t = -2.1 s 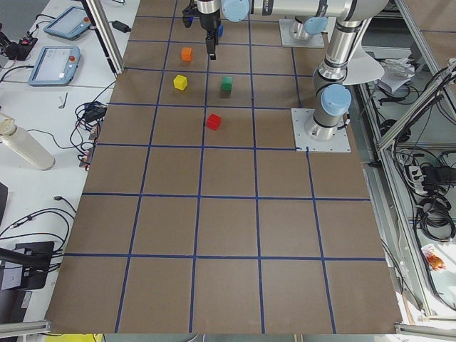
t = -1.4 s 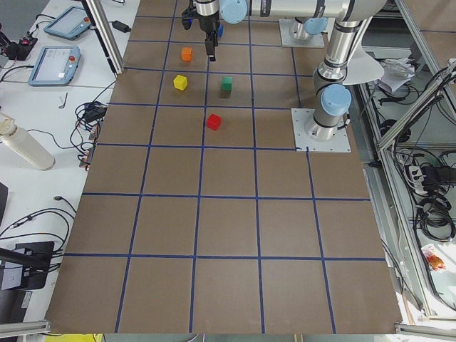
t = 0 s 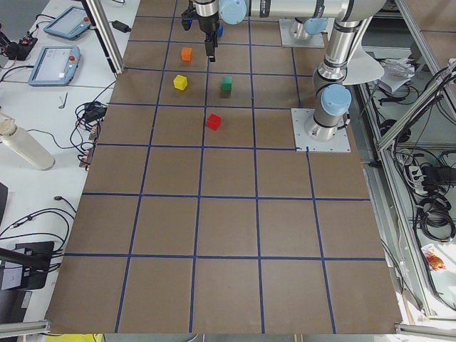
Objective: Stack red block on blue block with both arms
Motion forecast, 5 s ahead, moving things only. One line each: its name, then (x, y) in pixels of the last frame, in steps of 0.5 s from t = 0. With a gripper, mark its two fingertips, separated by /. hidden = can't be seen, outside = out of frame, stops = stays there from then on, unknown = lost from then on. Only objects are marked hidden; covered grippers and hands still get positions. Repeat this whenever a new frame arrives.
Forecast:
red block: (214, 122) (214, 122) (214, 122) (214, 122) (214, 122) (214, 122) (214, 122) (213, 123) (210, 123) (203, 116) (202, 102)
robot's left gripper: (213, 62)/(216, 48) (212, 64)/(217, 50) (209, 79)/(217, 65) (207, 103)/(216, 90) (209, 114)/(220, 101) (208, 121)/(219, 109) (207, 127)/(218, 114) (210, 129)/(219, 117) (210, 129)/(216, 122) (203, 123)/(209, 116) (197, 107)/(202, 99)
robot's right gripper: (226, 2)/outside (227, 5)/outside (226, 7)/outside (226, 10)/outside (226, 11)/(227, 1) stops

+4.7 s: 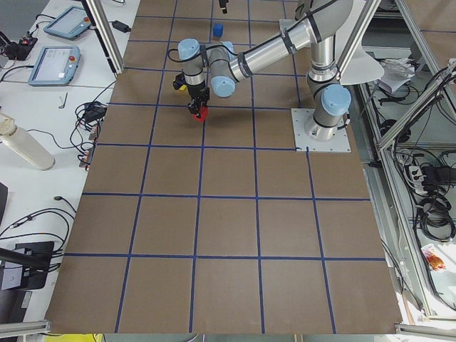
red block: (200, 114) (203, 94) (205, 74) (208, 65) (212, 66) (215, 67) stops
robot's left gripper: (200, 118)/(206, 111) (197, 97)/(201, 89) (204, 74)/(206, 66) (213, 67)/(214, 59) (217, 67)/(218, 60) (217, 70)/(218, 63) (216, 69)/(218, 57) (207, 64)/(208, 51) (202, 65)/(204, 52) (205, 62)/(209, 48) (211, 58)/(215, 44)
robot's right gripper: (226, 14)/(228, 4) (225, 14)/(227, 3) (223, 12)/(225, 2) (222, 10)/(223, 0) (221, 10)/outside (222, 10)/outside (221, 9)/outside (220, 8)/outside (220, 9)/outside (217, 12)/(221, 3) (215, 20)/(219, 10)

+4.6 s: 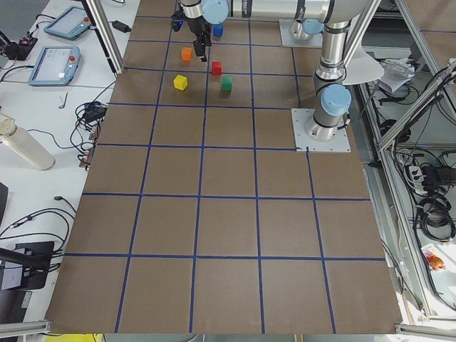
robot's left gripper: (205, 61)/(210, 47) (212, 58)/(216, 44) (217, 61)/(220, 47) (216, 63)/(220, 49) stops
robot's right gripper: (217, 13)/(221, 3) (215, 21)/(218, 12) (212, 36)/(215, 27) (212, 52)/(213, 42) (213, 61)/(215, 51) (215, 67)/(216, 58) (216, 70)/(217, 61) (217, 70)/(218, 64) (215, 68)/(216, 62) (210, 50)/(211, 45) (209, 32)/(210, 27)

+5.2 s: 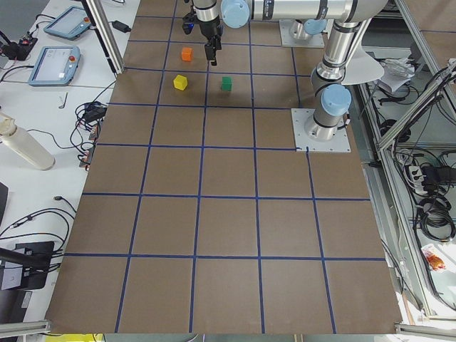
robot's right gripper: (208, 28)/(210, 22) (209, 22)/(211, 17) (210, 19)/(213, 14) (213, 19)/(216, 14) (214, 22)/(217, 17) (215, 22)/(218, 17) (215, 22)/(219, 17) (215, 22)/(219, 17) (215, 22)/(218, 18) (215, 23)/(219, 16) (209, 17)/(215, 8)

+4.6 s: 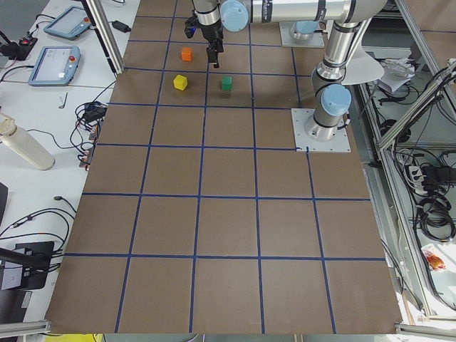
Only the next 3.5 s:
robot's left gripper: (217, 67)/(222, 53) (214, 67)/(218, 53) (211, 66)/(210, 52) (214, 60)/(213, 47) (215, 58)/(217, 45) (216, 58)/(218, 45) (216, 55)/(218, 42) (216, 53)/(218, 40)
robot's right gripper: (215, 22)/(219, 16) (209, 16)/(214, 7) (207, 4)/outside (212, 4)/outside (215, 2)/outside (216, 1)/outside (217, 4)/outside (218, 5)/outside

